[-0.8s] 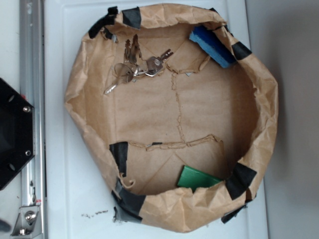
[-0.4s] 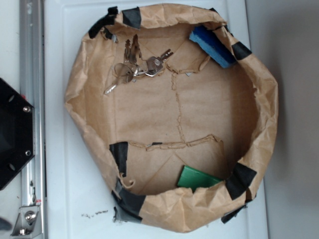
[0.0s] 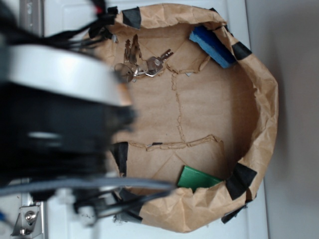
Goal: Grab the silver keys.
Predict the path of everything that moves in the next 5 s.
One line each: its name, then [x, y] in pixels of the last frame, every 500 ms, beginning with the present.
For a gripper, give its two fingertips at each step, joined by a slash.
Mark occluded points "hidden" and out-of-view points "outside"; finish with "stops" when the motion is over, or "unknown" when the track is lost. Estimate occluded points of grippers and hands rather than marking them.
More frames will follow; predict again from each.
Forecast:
robot's right gripper: [75, 100]/[91, 170] [145, 79]/[158, 143] [154, 69]/[158, 123] [143, 69]/[145, 118] [133, 66]/[133, 112] [130, 61]/[131, 108] [139, 66]/[142, 110] [136, 66]/[139, 109] [134, 62]/[137, 104] [133, 73]/[135, 94] [132, 77]/[134, 89]

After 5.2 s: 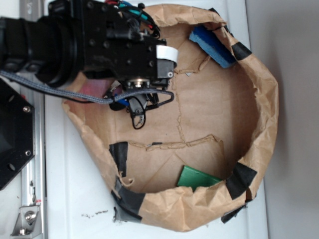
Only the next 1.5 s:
robot's right gripper: [132, 77]/[133, 88] [127, 78]/[128, 90] [151, 128]/[155, 142] [157, 138]/[158, 153]

